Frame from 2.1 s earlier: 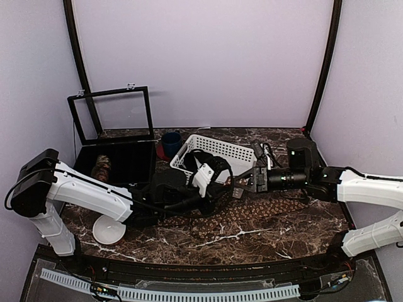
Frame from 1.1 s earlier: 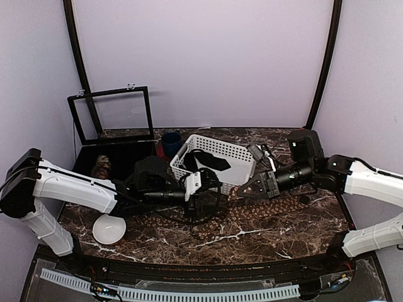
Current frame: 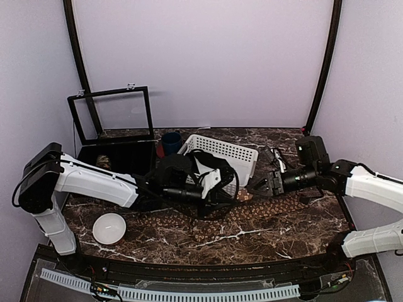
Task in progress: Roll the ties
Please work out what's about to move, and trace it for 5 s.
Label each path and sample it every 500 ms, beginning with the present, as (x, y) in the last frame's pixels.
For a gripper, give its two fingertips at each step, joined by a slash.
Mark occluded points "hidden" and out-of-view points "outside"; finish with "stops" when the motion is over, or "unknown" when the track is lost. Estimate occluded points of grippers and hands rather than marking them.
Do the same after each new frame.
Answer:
brown floral tie: (231, 215) (224, 216) (219, 217) (217, 218) (214, 218) stops
robot's left gripper: (236, 201)/(236, 201) (228, 214)/(228, 214) (230, 217)/(230, 217) (240, 216)/(240, 216) (237, 218)/(237, 218) (233, 219)/(233, 219) (237, 218)/(237, 218) (246, 218)/(246, 218) stops
robot's right gripper: (248, 190)/(254, 190) (264, 194)/(270, 197) (266, 198)/(270, 201) (266, 203)/(268, 204) (265, 203)/(268, 204) (265, 203)/(268, 204) (265, 204)/(267, 205) (265, 204)/(267, 205) (263, 200)/(267, 203) (258, 208)/(262, 211) (257, 206)/(263, 210)

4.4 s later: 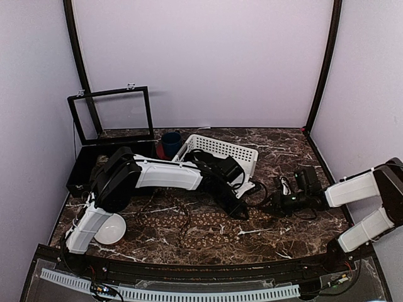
robot's right gripper: (259, 207)/(263, 210) (256, 207)/(262, 210) (254, 208)/(258, 210) (255, 206)/(258, 208) (254, 208)/(259, 211) (257, 211)/(257, 211) (258, 211)/(260, 212) (255, 210)/(259, 211) (253, 208)/(255, 208) (260, 210)/(260, 210) (269, 206)/(269, 206)

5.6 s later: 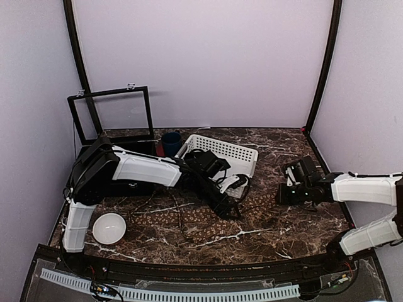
brown floral tie: (215, 215) (215, 215) (215, 215) (215, 215) (215, 215) (219, 215) (221, 214) (223, 213) (238, 212) (259, 211) (259, 211)
robot's left gripper: (231, 208)/(240, 218) (230, 203)/(234, 210) (233, 207)/(237, 216) (235, 212)/(237, 216) (231, 207)/(231, 207) (231, 212)/(231, 223) (218, 192)/(225, 210) (204, 179)/(217, 194) (194, 176)/(210, 191) (187, 183)/(194, 198) (219, 187)/(219, 204)
robot's right gripper: (277, 197)/(277, 197) (276, 193)/(276, 193) (277, 200)/(277, 200) (274, 198)/(274, 198) (275, 198)/(275, 198) (279, 200)/(279, 200) (277, 188)/(289, 191) (248, 200)/(257, 204) (283, 193)/(291, 201) (294, 189)/(302, 198) (276, 191)/(285, 198)

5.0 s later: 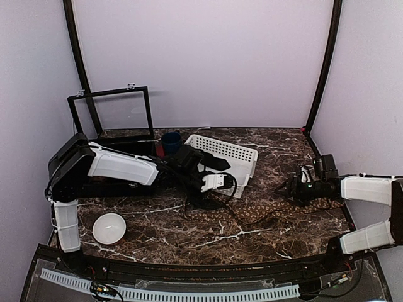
robot's left gripper: (220, 187)/(219, 205) (226, 184)/(225, 203) (219, 196)/(219, 199) (208, 175)/(208, 175) (191, 200)/(193, 210) (166, 171)/(178, 182) (176, 184)/(185, 190) (174, 193)/(174, 193) (164, 209)/(164, 210) (156, 198)/(170, 212) (180, 212)/(189, 228)
robot's right gripper: (276, 191)/(284, 198) (275, 190)/(284, 197) (275, 192)/(283, 199) (277, 199)/(284, 203) (278, 198)/(284, 202) (270, 191)/(277, 195) (251, 193)/(258, 195) (246, 193)/(252, 194) (224, 194)/(230, 195) (223, 195)/(230, 196) (238, 180)/(247, 182)

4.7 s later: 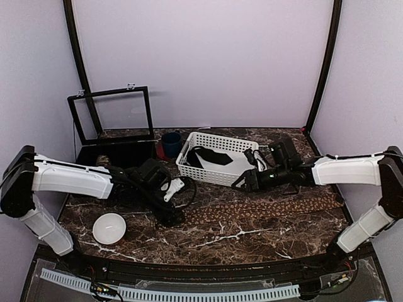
robot's left gripper: (172, 205)/(184, 220) (182, 213)/(188, 224) (172, 210)/(175, 221) (176, 169)/(190, 193) (205, 191)/(214, 213) (219, 200)/(226, 221) (224, 201)/(230, 222) (228, 210)/(230, 218) (226, 206)/(230, 224) (206, 206)/(211, 222) (218, 212)/(220, 219)
robot's right gripper: (232, 187)/(241, 188) (240, 182)/(250, 184) (241, 194)/(250, 195) (243, 183)/(253, 183) (243, 174)/(255, 174) (244, 174)/(256, 175) (248, 176)/(260, 177) (249, 177)/(261, 178) (252, 181)/(264, 182) (253, 184)/(264, 187) (264, 180)/(273, 188)

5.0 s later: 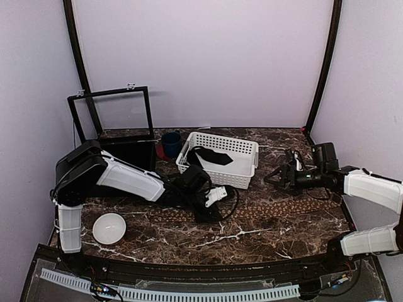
brown floral tie: (256, 211) (271, 210) (275, 209) stops
robot's left gripper: (219, 212)/(221, 219) (244, 210)/(246, 215) (224, 206)/(230, 220) (187, 202)/(197, 208) (200, 203)/(208, 202) (190, 213)/(199, 208) (192, 191)/(204, 200) (194, 207)/(201, 226) (199, 207)/(201, 217) (176, 190)/(188, 200) (166, 208)/(176, 208)
robot's right gripper: (265, 180)/(274, 187) (275, 176)/(283, 185) (268, 179)/(275, 187) (240, 191)/(246, 196) (237, 188)/(243, 193) (237, 186)/(243, 191) (234, 189)/(240, 194) (234, 189)/(241, 194) (233, 185)/(239, 189) (223, 188)/(229, 192) (202, 201)/(207, 202)

